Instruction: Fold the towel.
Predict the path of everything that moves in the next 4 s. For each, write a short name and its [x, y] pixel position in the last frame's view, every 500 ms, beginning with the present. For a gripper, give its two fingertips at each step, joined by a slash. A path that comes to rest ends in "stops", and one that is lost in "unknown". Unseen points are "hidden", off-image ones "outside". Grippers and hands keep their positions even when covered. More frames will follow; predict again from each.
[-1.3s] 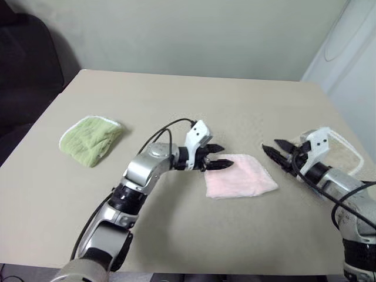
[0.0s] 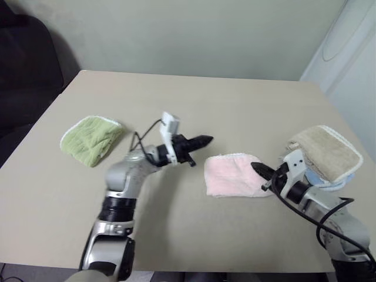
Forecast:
pink towel: [237, 176] [239, 176] [242, 176] [244, 175] [241, 166] [191, 110] [98, 82] [93, 125] [89, 124]
left gripper: [213, 137]/[209, 141] [211, 164]/[207, 166] [226, 170]/[221, 173] [234, 170]/[230, 172] [228, 161]/[225, 164] [179, 107]/[177, 110] [89, 78]/[88, 82] [84, 135]/[83, 141] [80, 127]/[81, 143]
right gripper: [251, 163]/[255, 163] [247, 152]/[263, 142] [246, 148]/[265, 138] [246, 146]/[265, 137] [249, 141]/[270, 132] [264, 125]/[287, 118] [268, 120]/[293, 115] [261, 123]/[283, 117] [253, 127]/[274, 121]

